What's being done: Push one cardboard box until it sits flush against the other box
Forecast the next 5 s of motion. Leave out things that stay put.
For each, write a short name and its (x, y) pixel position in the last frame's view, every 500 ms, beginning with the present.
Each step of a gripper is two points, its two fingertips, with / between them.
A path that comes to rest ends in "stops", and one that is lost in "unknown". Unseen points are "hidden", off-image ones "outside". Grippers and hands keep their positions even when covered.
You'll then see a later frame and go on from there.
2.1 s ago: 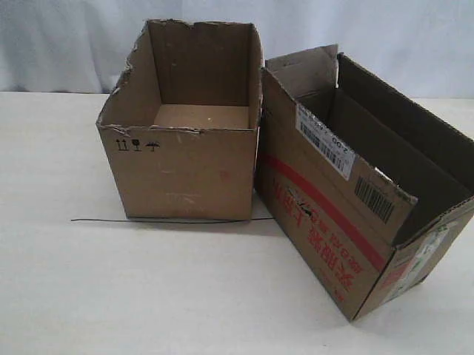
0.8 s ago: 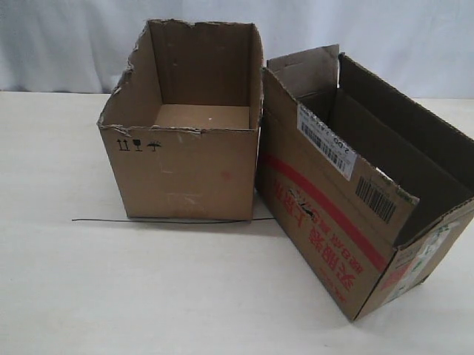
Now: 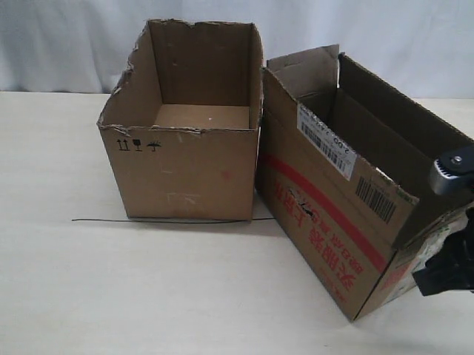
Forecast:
narrow cardboard box with red print: (362, 180) (347, 154) (338, 135) (333, 124) (331, 120) (331, 120) (331, 120) (329, 120) (321, 120) (313, 120) (314, 120)
robot's right gripper: (450, 276)/(454, 274) (410, 234)/(414, 233) (386, 195)/(389, 195) (372, 170)/(375, 170) (362, 179)/(365, 180) outside (442, 144)/(444, 146) (395, 138)/(396, 140) (371, 136)/(372, 138) (358, 135)/(359, 137) (367, 141)/(368, 143)

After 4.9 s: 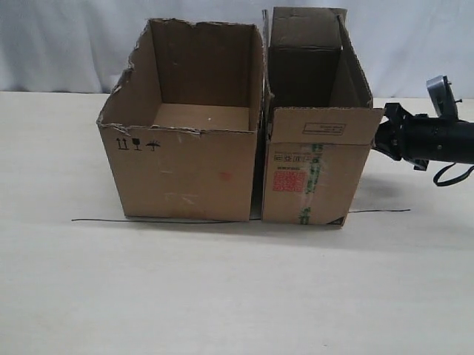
narrow cardboard box with red print: (314, 120) (314, 120) (312, 120) (311, 120) (311, 120) (299, 121) (305, 121) stops
wide cardboard box with torn edges: (186, 124) (186, 124) (184, 124) (183, 124) (183, 124) (176, 125) stops
robot's right gripper: (367, 140)/(369, 141) (356, 139)/(357, 141) (352, 136)/(353, 138) (351, 135)/(353, 136) (356, 141)/(357, 142) (350, 143)/(351, 144) (388, 115)/(389, 117) (464, 115)/(466, 116) (463, 114)/(465, 116) outside outside

